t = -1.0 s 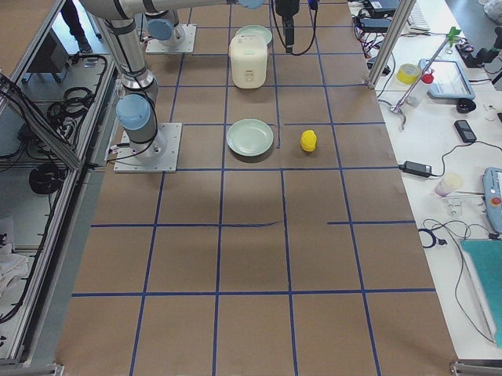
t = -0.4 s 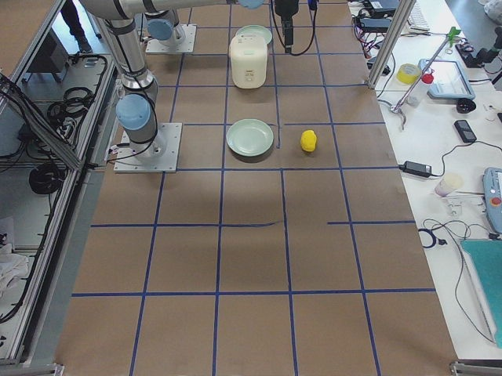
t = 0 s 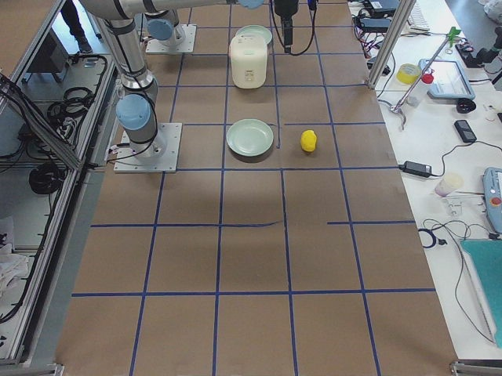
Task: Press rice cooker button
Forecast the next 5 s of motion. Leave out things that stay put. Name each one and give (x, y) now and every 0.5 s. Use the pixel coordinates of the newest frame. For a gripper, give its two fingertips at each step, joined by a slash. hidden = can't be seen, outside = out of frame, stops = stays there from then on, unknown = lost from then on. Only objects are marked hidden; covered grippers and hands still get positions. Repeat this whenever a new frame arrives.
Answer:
white rice cooker lid: (249, 45) (249, 45) (249, 45) (249, 45) (249, 45) (249, 45) (249, 45) (249, 45) (249, 45) (248, 42) (248, 30)
black robot gripper: (288, 53)/(288, 52) (282, 51)/(282, 49) (276, 49)/(276, 47) (263, 51)/(263, 49) (252, 53)/(252, 51) (251, 53)/(251, 51) (250, 53)/(250, 52) (250, 53)/(250, 52) (251, 54)/(251, 52) (253, 51)/(253, 50) (264, 48)/(264, 46)

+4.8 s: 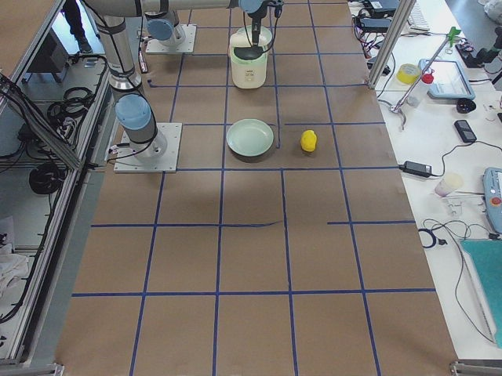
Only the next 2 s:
white rice cooker lid: (248, 39) (247, 21) stops
black robot gripper: (255, 49)/(255, 47) (275, 46)/(275, 45) (287, 50)/(287, 48) (285, 51)/(285, 49) (279, 51)/(279, 49)

